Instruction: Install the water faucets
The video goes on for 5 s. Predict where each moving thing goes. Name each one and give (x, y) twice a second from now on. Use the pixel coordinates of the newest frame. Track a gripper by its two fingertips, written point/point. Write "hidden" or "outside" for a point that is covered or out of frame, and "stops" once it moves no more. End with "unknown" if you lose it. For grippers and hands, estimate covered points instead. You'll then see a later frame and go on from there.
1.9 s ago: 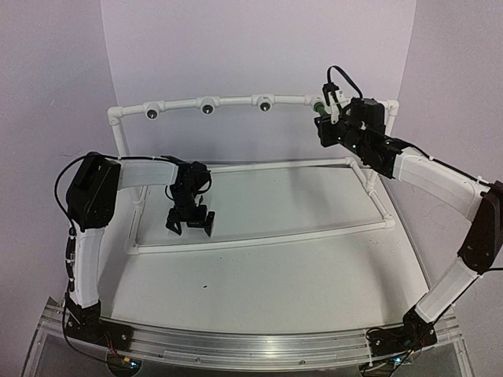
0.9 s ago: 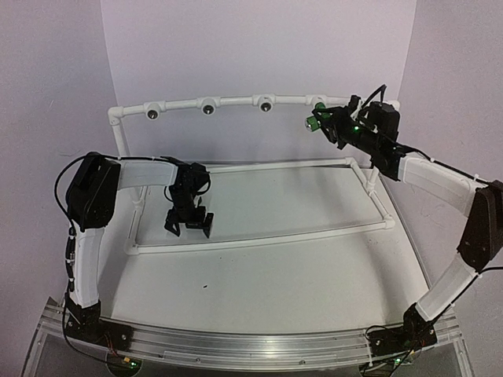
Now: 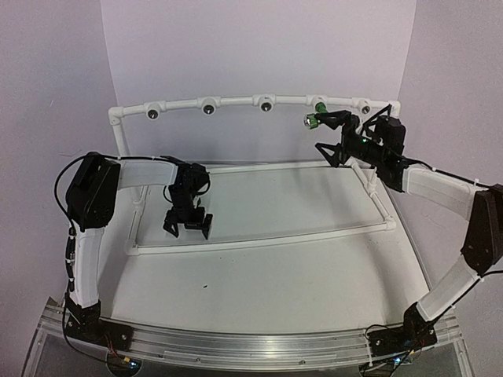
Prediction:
robot's right gripper: (316, 116)/(317, 144) (330, 134)/(348, 141) (332, 131)/(352, 100) (322, 137)/(329, 102) (313, 131)/(320, 110) (316, 122)/(326, 110) (319, 120)/(331, 117) (316, 121)/(332, 126) (308, 128)/(334, 118) (312, 118)/(336, 106) (316, 112)/(327, 108)

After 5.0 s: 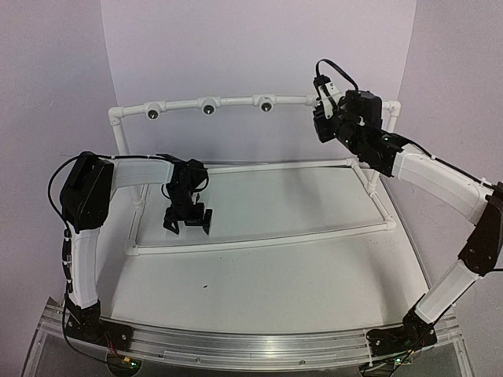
robot's right gripper: (316, 112)/(327, 108) (321, 112)/(329, 113) (326, 112)/(330, 117) (327, 102)/(332, 127) (342, 128)/(357, 144) (338, 128)/(362, 106) (330, 131)/(342, 100) (320, 125)/(328, 110) (320, 119)/(329, 112) (317, 118)/(325, 118) (318, 115)/(323, 118)

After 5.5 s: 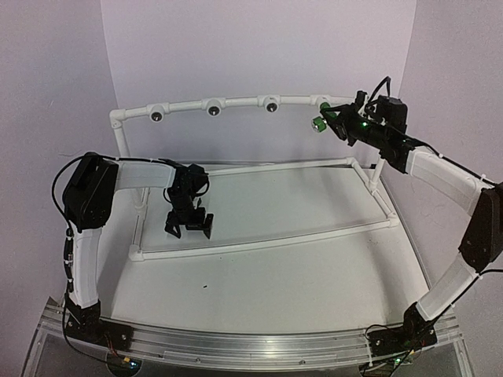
robot's right gripper: (321, 112)/(323, 117) (315, 105)/(319, 129) (340, 130)/(354, 142) (349, 131)/(372, 103) (328, 139)/(338, 106) (322, 127)/(330, 108) (324, 118)/(333, 108) (323, 122)/(334, 119) (316, 122)/(337, 111) (319, 119)/(332, 111) (316, 120)/(333, 115)

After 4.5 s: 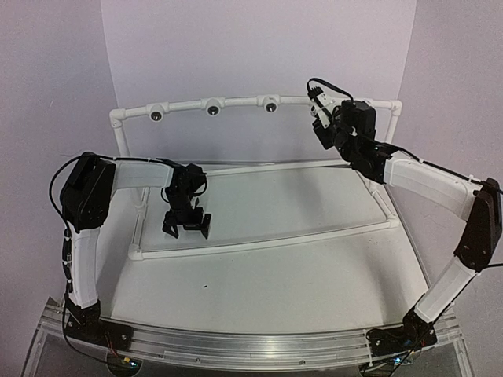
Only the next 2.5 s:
robot's left gripper: (178, 237)/(207, 237) (178, 238)/(206, 238) (179, 235)/(207, 235) (179, 204)/(208, 201) (151, 221)/(181, 211) (133, 234)/(161, 217)
robot's right gripper: (319, 119)/(332, 111) (316, 120)/(333, 115) (313, 130)/(343, 116) (339, 113)/(372, 104) (361, 158)/(388, 162) (356, 179)/(382, 182)

